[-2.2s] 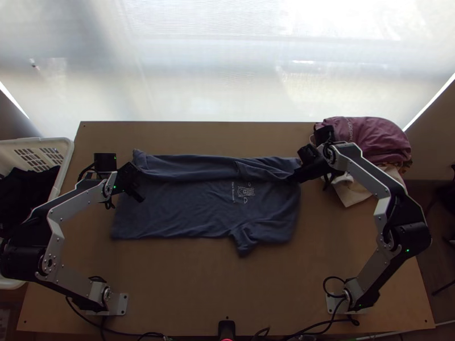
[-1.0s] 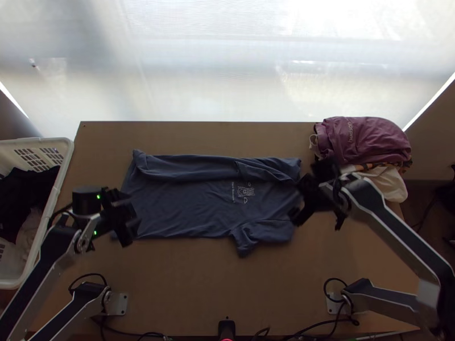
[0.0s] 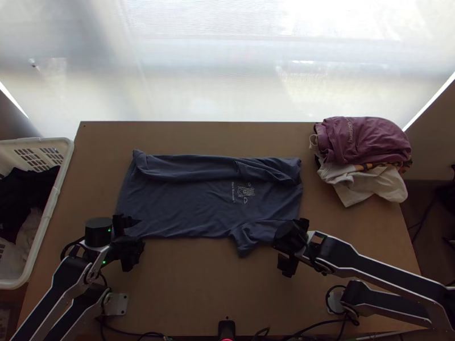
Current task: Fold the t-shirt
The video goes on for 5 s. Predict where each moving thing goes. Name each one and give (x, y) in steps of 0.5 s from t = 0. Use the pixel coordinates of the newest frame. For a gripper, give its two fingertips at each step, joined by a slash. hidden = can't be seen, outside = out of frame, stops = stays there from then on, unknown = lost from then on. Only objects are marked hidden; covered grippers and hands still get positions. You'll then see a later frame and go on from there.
blue t-shirt: (212, 199) (212, 199) (212, 199) (212, 199) (212, 199) (212, 199) (212, 199) (214, 201) (218, 205) (220, 205) (218, 200)
robot's left gripper: (141, 221)/(145, 245) (135, 216)/(140, 238) (136, 217)/(138, 224) (136, 221)/(138, 227) (133, 222)/(135, 244) (132, 226)/(132, 235) (134, 232)/(134, 232) (129, 235)/(129, 235) (127, 240)/(127, 240) (132, 202)/(132, 202) (140, 196)/(140, 196)
robot's right gripper: (278, 256)/(286, 230) (273, 249)/(282, 226) (277, 235)/(280, 227) (278, 233)/(278, 233) (278, 234)/(278, 234) (278, 234)/(278, 234) (277, 233)/(277, 233) (287, 245)/(287, 245) (295, 259)/(295, 259) (294, 223)/(294, 223) (290, 201)/(290, 201)

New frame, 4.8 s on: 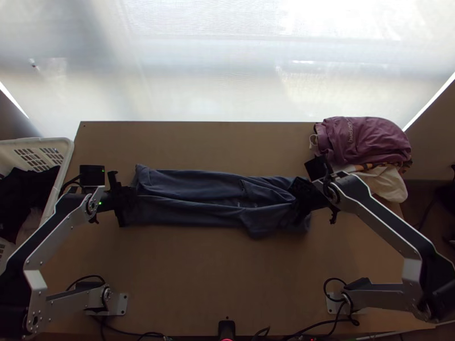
robot's left gripper: (137, 198)/(137, 198) (142, 195)/(142, 195) (130, 176)/(136, 198) (98, 162)/(112, 183) (130, 191)/(145, 213) (150, 211)/(155, 234) (145, 204)/(145, 226) (146, 203)/(145, 225) (142, 206)/(142, 227) (143, 216)/(143, 217) (147, 209)/(147, 209)
robot's right gripper: (290, 208)/(290, 208) (289, 200)/(290, 200) (288, 208)/(302, 194) (303, 206)/(319, 192) (297, 204)/(297, 204) (277, 207)/(277, 207) (272, 202)/(272, 202) (274, 200)/(274, 200) (272, 203)/(272, 203) (270, 204)/(270, 204) (268, 204)/(268, 204)

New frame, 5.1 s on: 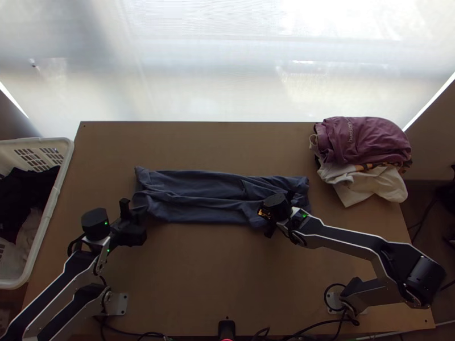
blue t-shirt: (220, 199) (230, 199) (242, 200) (257, 200) (266, 200) stops
robot's left gripper: (150, 209)/(150, 209) (168, 198)/(168, 198) (208, 194)/(208, 194) (259, 198)/(259, 198) (302, 211)/(301, 211) (320, 196)/(308, 214) (295, 202)/(286, 224) (275, 196)/(269, 220) (237, 188)/(237, 188) (234, 201)/(234, 201) (241, 203)/(241, 203)
robot's right gripper: (268, 204)/(268, 204) (269, 202)/(269, 202) (280, 194)/(280, 194) (330, 192)/(330, 192) (348, 201)/(348, 201) (351, 201)/(351, 201) (352, 199)/(352, 199) (348, 200)/(348, 200) (309, 198)/(309, 198) (261, 198)/(261, 198) (245, 204)/(245, 204)

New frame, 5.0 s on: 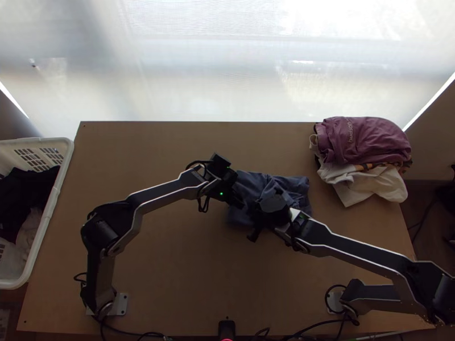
robot's left gripper: (241, 203)/(241, 203) (243, 205)/(243, 205) (242, 205)/(242, 205) (242, 206)/(242, 206) (242, 206)/(242, 206) (241, 207)/(241, 207) (240, 207)/(240, 207) (241, 207)/(241, 207) (239, 194)/(243, 197) (216, 163)/(233, 176) (175, 147)/(195, 160)
robot's right gripper: (245, 204)/(245, 204) (257, 200)/(257, 200) (295, 189)/(295, 189) (328, 191)/(328, 191) (295, 197)/(295, 197) (272, 202)/(272, 202) (290, 196)/(290, 196) (324, 197)/(324, 197) (332, 195)/(332, 195) (297, 220)/(311, 197) (271, 230)/(280, 206)

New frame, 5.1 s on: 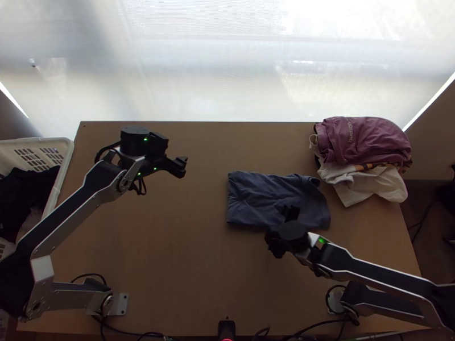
blue t-shirt: (277, 201) (277, 201) (277, 201) (277, 201) (277, 200) (278, 198) (274, 177) (280, 138) (296, 97) (328, 92) (350, 104)
robot's left gripper: (168, 148)/(189, 160) (148, 149)/(170, 162) (138, 153)/(161, 165) (134, 156)/(157, 167) (130, 158)/(153, 169) (125, 158)/(148, 169) (113, 156)/(138, 166) (103, 167)/(128, 175) (99, 176)/(124, 184) (99, 176)/(125, 184) (102, 173)/(127, 181)
robot's right gripper: (265, 229)/(273, 205) (241, 236)/(247, 212) (237, 229)/(243, 207) (243, 218)/(247, 198) (244, 214)/(248, 197) (245, 200)/(245, 199) (257, 151)/(258, 150) (272, 101)/(273, 100) (301, 63)/(302, 62) (339, 52)/(340, 51) (377, 68)/(378, 67)

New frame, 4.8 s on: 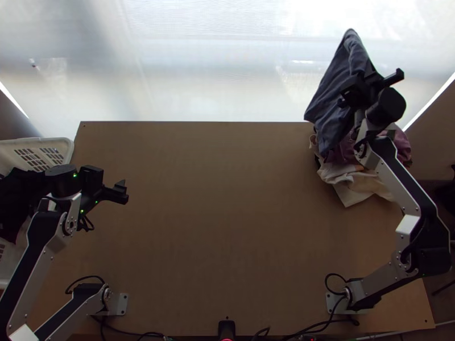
blue t-shirt: (343, 96) (360, 117) (369, 129) (369, 132) (369, 135) (369, 136) (369, 136) (369, 136) (367, 137) (364, 139) (362, 140)
robot's left gripper: (101, 174)/(126, 182) (105, 173)/(130, 182) (109, 175)/(132, 184) (111, 175)/(134, 184) (108, 176)/(132, 185) (106, 175)/(131, 184) (108, 182)/(132, 192) (108, 189)/(132, 199) (106, 191)/(130, 201) stops
robot's right gripper: (362, 59)/(363, 59) (393, 84)/(394, 84) (408, 109)/(410, 108) (395, 130)/(410, 123) (384, 138)/(408, 126) (413, 128)/(443, 116) (406, 101)/(412, 100) (380, 112)/(380, 112) (352, 118)/(352, 118) (348, 134)/(350, 134) (338, 143)/(361, 140)

